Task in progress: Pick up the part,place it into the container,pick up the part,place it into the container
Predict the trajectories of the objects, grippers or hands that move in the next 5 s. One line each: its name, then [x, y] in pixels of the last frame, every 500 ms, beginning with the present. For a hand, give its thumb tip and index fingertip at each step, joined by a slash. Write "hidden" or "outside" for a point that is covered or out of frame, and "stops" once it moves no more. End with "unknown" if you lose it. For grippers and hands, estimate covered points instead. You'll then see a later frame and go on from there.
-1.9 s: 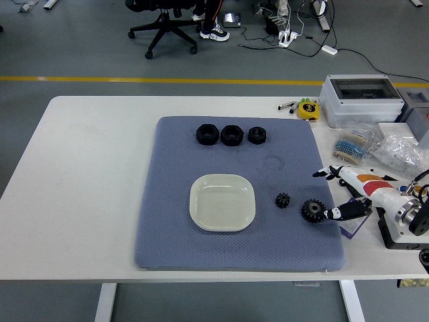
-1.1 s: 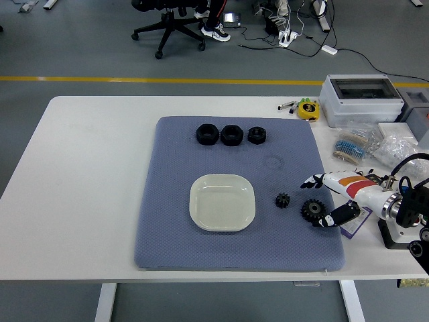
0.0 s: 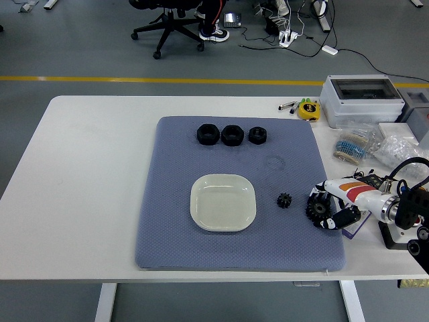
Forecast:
large black gear: [318, 209] [312, 209] [301, 199] [271, 191] [228, 191] [203, 203] [200, 216] [201, 220] stops
white square dish: [223, 203] [223, 203] [223, 203] [223, 203] [223, 203] [219, 203] [214, 206] stops
white five-fingered robot hand: [314, 224]/[309, 201] [309, 222]/[303, 199] [297, 212]/[290, 190] [267, 206]/[259, 183] [226, 207]/[215, 184] [209, 208]/[190, 173] [218, 198]/[196, 157] [249, 187]/[231, 150] [272, 198]/[253, 163] [280, 213]/[259, 175] [283, 210]/[269, 183]

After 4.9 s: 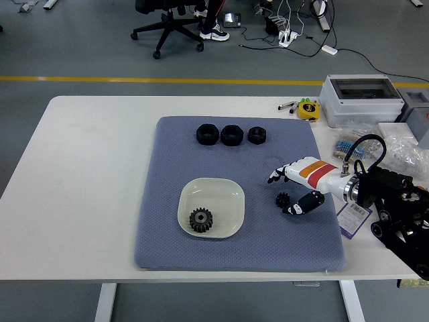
small black gear: [283, 200] [283, 200] [283, 200] [284, 198] [280, 191] [248, 179] [227, 193] [217, 206] stops
white five-fingered robot hand: [283, 211]/[268, 182] [286, 208]/[273, 188] [288, 206]/[277, 192] [287, 203]/[277, 191] [284, 196]/[275, 185] [253, 184]/[244, 172] [236, 196]/[217, 175] [231, 205]/[205, 175] [258, 178]/[243, 141] [290, 156]/[292, 127] [343, 142]/[341, 123]

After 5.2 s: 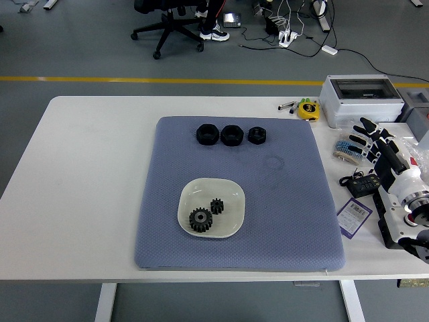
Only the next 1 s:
white five-fingered robot hand: [371, 135]/[361, 119] [371, 145]/[363, 129] [368, 154]/[358, 138]

